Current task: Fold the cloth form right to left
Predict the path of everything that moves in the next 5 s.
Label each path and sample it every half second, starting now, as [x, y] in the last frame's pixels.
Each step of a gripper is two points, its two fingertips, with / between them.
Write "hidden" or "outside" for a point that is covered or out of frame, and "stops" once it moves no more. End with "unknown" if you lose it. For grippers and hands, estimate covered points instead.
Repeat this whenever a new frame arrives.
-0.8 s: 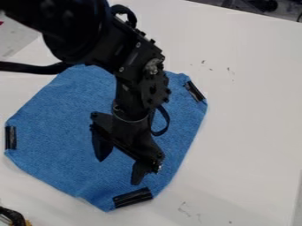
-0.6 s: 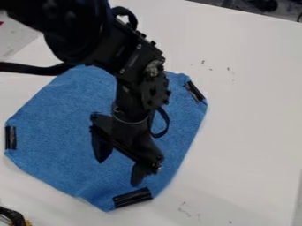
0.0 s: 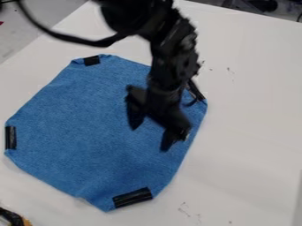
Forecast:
blue cloth with black taped corners: [104, 130] [104, 130] [104, 130] [104, 130] [103, 130] [99, 131] [93, 135] [91, 137] [89, 137] [85, 140] [81, 143]
black robot gripper: [134, 129]/[164, 151] [170, 89]/[198, 106] [181, 83]/[207, 98] [186, 87]/[210, 101] [187, 91]/[200, 97] [187, 82]/[193, 86] [146, 79]/[151, 82] [111, 110]/[117, 112] [91, 136]/[96, 138] [89, 122]/[102, 128] [87, 108]/[107, 118]

